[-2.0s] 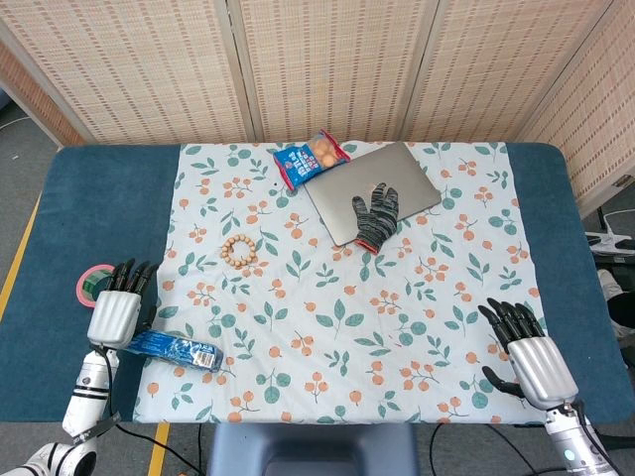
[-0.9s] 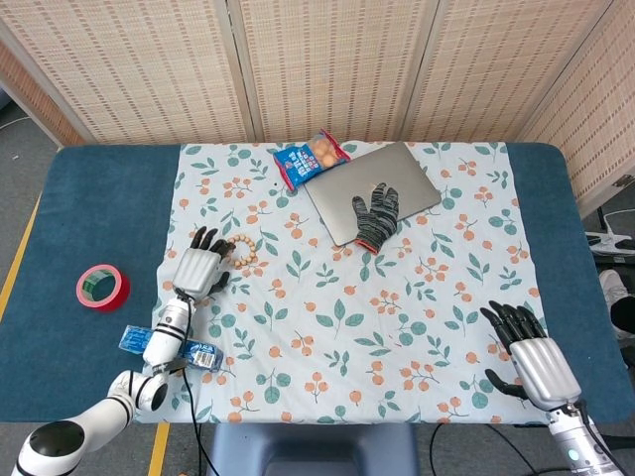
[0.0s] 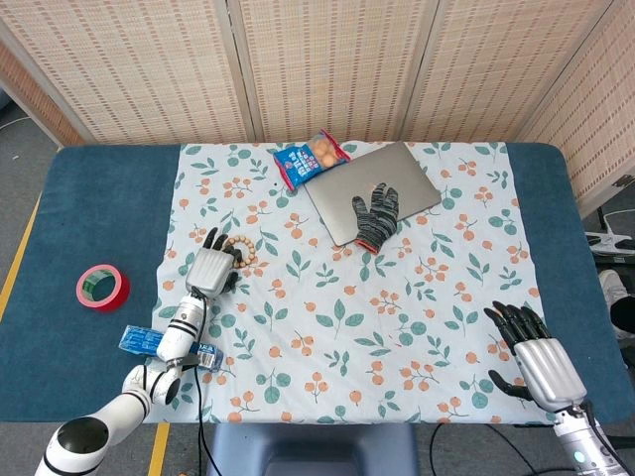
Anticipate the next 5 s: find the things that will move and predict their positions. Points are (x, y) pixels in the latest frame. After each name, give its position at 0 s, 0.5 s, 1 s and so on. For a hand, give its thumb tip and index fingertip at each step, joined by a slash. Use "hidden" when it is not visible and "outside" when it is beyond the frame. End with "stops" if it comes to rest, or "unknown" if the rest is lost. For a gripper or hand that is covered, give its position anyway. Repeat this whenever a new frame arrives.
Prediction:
wooden bead bracelet: (237, 251) (239, 252) (238, 252) (235, 253) (232, 254) (225, 257) (213, 248) (209, 243) (217, 238) (231, 225) (237, 226)
left robot hand: (236, 273)/(240, 259) (234, 268)/(237, 256) (236, 270)/(238, 257) (233, 269)/(236, 258) (232, 269)/(234, 260) (224, 270)/(227, 259) (223, 249)/(224, 236) (215, 238)/(212, 228) (214, 238)/(217, 228) (222, 231)/(238, 225) (231, 237)/(252, 234)

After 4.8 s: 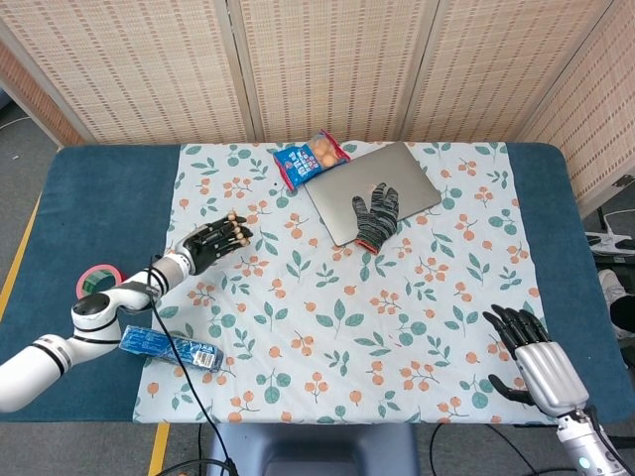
wooden bead bracelet: (236, 228) (239, 224) (236, 222) (229, 227) (235, 242) (242, 255) (245, 255) (250, 259) (250, 257) (250, 259) (251, 264)
left robot hand: (233, 236)/(251, 235) (228, 239)/(254, 233) (226, 240)/(251, 228) (226, 240)/(245, 227) (228, 248)/(250, 243) (234, 257)/(256, 258) (237, 259)/(260, 258) (241, 264)/(267, 263) (245, 265)/(270, 266) (246, 267)/(268, 268) (247, 272)/(265, 273)

